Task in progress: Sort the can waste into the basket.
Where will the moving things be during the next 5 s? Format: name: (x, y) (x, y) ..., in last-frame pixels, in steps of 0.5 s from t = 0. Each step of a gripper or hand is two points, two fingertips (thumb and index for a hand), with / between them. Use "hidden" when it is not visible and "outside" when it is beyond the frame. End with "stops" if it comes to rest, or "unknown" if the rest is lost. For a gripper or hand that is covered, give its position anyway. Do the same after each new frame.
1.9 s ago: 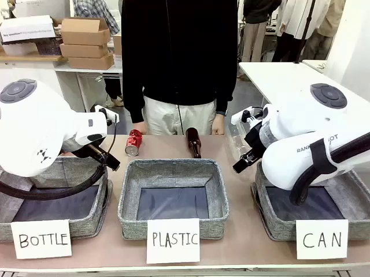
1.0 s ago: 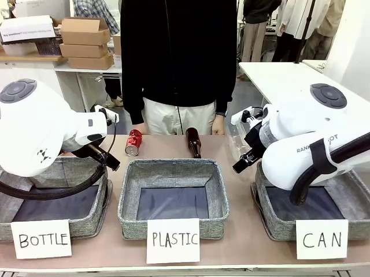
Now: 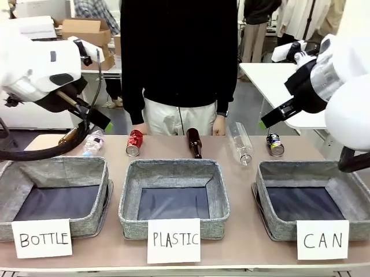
small plastic bottle with blue cap: (92, 144) (92, 144) (92, 144) (94, 142) (101, 130) (168, 1) (170, 33) (162, 170) (165, 200) stops
hand on the left: (146, 136)/(140, 141) (146, 135)/(140, 141) (127, 120)/(120, 123) (116, 130)/(101, 132) (112, 127)/(87, 132) (159, 0)/(172, 3) (159, 26)/(173, 34) (170, 158)/(154, 174) (170, 171)/(148, 186) (154, 117)/(148, 123) (150, 124)/(144, 130)
hand on the right: (214, 134)/(219, 138) (213, 133)/(217, 137) (213, 133)/(218, 137) (213, 133)/(217, 136) (212, 133)/(216, 136) (211, 133)/(216, 137) (216, 133)/(220, 137) (221, 132)/(224, 136) (219, 132)/(222, 135) (209, 132)/(214, 135) (207, 131)/(212, 135)
robot's left gripper: (108, 127)/(83, 112) (112, 121)/(93, 118) (34, 72)/(51, 100) (27, 49)/(53, 86) (14, 46)/(43, 84) stops
robot's right gripper: (287, 112)/(262, 123) (281, 128)/(259, 128) (309, 130)/(312, 102) (311, 120)/(322, 85) (313, 123)/(323, 88) (314, 123)/(323, 88) (299, 123)/(294, 96) (297, 127)/(275, 120) (300, 128)/(277, 123) (294, 131)/(271, 133) (287, 141)/(265, 141)

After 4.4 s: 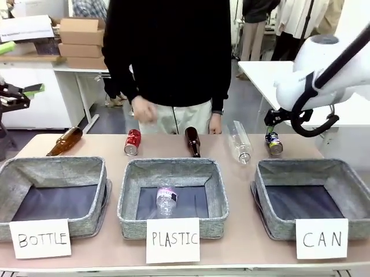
dark brown glass bottle: (194, 143) (194, 143) (194, 143) (192, 131) (183, 74) (174, 16) (173, 6) (153, 9) (74, 138) (57, 191) (58, 201)
dark printed can: (275, 144) (275, 144) (275, 144) (275, 144) (274, 143) (274, 142) (287, 123) (319, 141) (325, 150) (316, 182) (316, 199)
hand on the left: (155, 115)/(149, 122) (151, 122)/(145, 129) (146, 129)/(141, 135) (143, 135)/(138, 141) (144, 135)/(138, 141) (144, 135)/(139, 141) (154, 52)/(158, 72) (140, 6)/(153, 19) (77, 134)/(63, 135) (63, 186)/(37, 187) (104, 133)/(91, 138)
hand on the right: (210, 132)/(214, 135) (208, 131)/(212, 135) (205, 131)/(210, 134) (201, 120)/(205, 123) (186, 67)/(188, 70) (171, 14)/(172, 16) (174, 1)/(169, 10) (179, 72)/(183, 81) (207, 122)/(210, 127) (211, 129)/(212, 134) (206, 131)/(209, 135)
robot's right gripper: (295, 129)/(272, 130) (286, 140)/(265, 140) (286, 147)/(265, 145) (275, 150)/(272, 149) (278, 151)/(270, 149) (278, 150)/(270, 149) (283, 131)/(275, 130) (325, 149)/(319, 151) (329, 163)/(331, 170) (327, 154)/(331, 169) (324, 149)/(328, 164)

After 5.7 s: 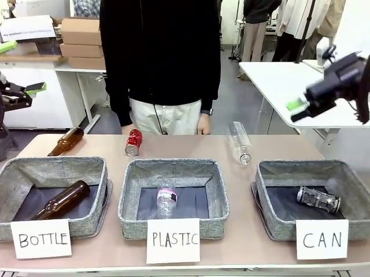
small plastic bottle with blue cap: (166, 201) (166, 201) (166, 201) (166, 201) (166, 201) (166, 201) (166, 201) (166, 201) (164, 201) (153, 200) (151, 199)
tall clear plastic bottle: (240, 143) (240, 143) (240, 143) (240, 144) (240, 144) (187, 60) (179, 14) (183, 56) (174, 186) (177, 196) (179, 197)
hand on the left: (135, 134)/(131, 140) (129, 136)/(124, 141) (131, 135)/(127, 141) (137, 135)/(132, 141) (143, 134)/(138, 140) (142, 135)/(137, 141) (142, 135)/(137, 141) (142, 135)/(137, 141) (142, 134)/(137, 140) (143, 134)/(138, 140) outside
hand on the right: (199, 133)/(203, 137) (197, 133)/(201, 137) (198, 132)/(202, 136) (212, 136)/(226, 138) (226, 141)/(250, 140) (194, 55)/(182, 61) (174, 13)/(181, 14) (174, 52)/(197, 40) (177, 168)/(187, 183) (179, 173)/(191, 195) (193, 141)/(200, 149)
robot's left gripper: (15, 45)/(44, 84) (15, 45)/(44, 84) (15, 45)/(44, 84) (15, 45)/(44, 84) (18, 47)/(45, 85) (93, 95)/(84, 118) (102, 96)/(90, 118) (106, 109)/(90, 126) (134, 124)/(117, 137) (144, 141)/(125, 150) (140, 150)/(133, 152)
robot's right gripper: (293, 121)/(289, 110) (278, 85)/(284, 54) (275, 92)/(277, 62) stops

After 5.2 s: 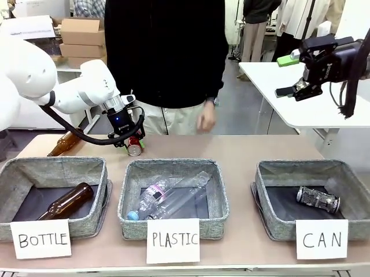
amber glass bottle: (67, 142) (67, 142) (67, 142) (67, 142) (65, 143) (103, 120) (157, 72) (164, 12) stops
red can: (135, 143) (135, 143) (116, 110) (90, 99) (126, 101) (212, 121) (286, 151) (297, 178) (299, 206) (296, 203) (296, 203)
hand on the left: outside outside (129, 134)/(124, 140) (130, 131)/(125, 136) (97, 139)/(83, 138) (107, 116)/(100, 118) (149, 61)/(162, 72) (155, 0)/(167, 12) (157, 2)/(168, 16) stops
hand on the right: (198, 128)/(203, 130) (195, 132)/(200, 135) (196, 133)/(200, 136) (195, 133)/(200, 137) (198, 133)/(203, 137) (202, 133)/(206, 137) (204, 134)/(208, 138) (205, 135)/(209, 139) stops
robot's left gripper: (138, 150)/(135, 151) (142, 148)/(131, 152) (131, 117)/(119, 124) (85, 106)/(73, 116) (107, 108)/(96, 117) (235, 127)/(225, 127) (291, 172)/(281, 167) (296, 182)/(280, 173) (296, 178)/(278, 169) (290, 174)/(273, 167) (221, 88)/(201, 100)
robot's right gripper: (276, 93)/(278, 64) (276, 93)/(278, 64) (276, 93)/(278, 64) (277, 93)/(278, 64) (280, 96)/(281, 67) outside outside outside outside outside (341, 122)/(345, 93)

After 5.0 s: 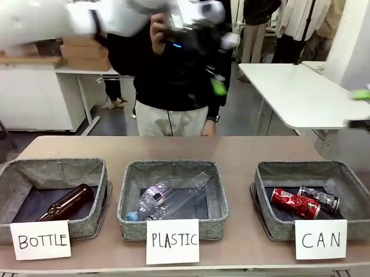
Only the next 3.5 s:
amber glass bottle: (165, 14) (165, 13) (146, 43) (127, 74) (44, 184) (44, 199) stops
hand on the left: (157, 3)/(168, 17) (157, 2)/(169, 16) (148, 33)/(146, 47) (139, 63)/(124, 79) (53, 181)/(30, 181) (70, 143)/(48, 148) (107, 133)/(93, 138) (139, 136)/(133, 141)
robot's left gripper: (221, 88)/(201, 100) (104, 29)/(96, 64) (54, 66)/(54, 101) (55, 48)/(55, 85) stops
robot's right gripper: (341, 122)/(345, 93) (270, 79)/(282, 40) (297, 89)/(298, 51) (289, 83)/(293, 43) stops

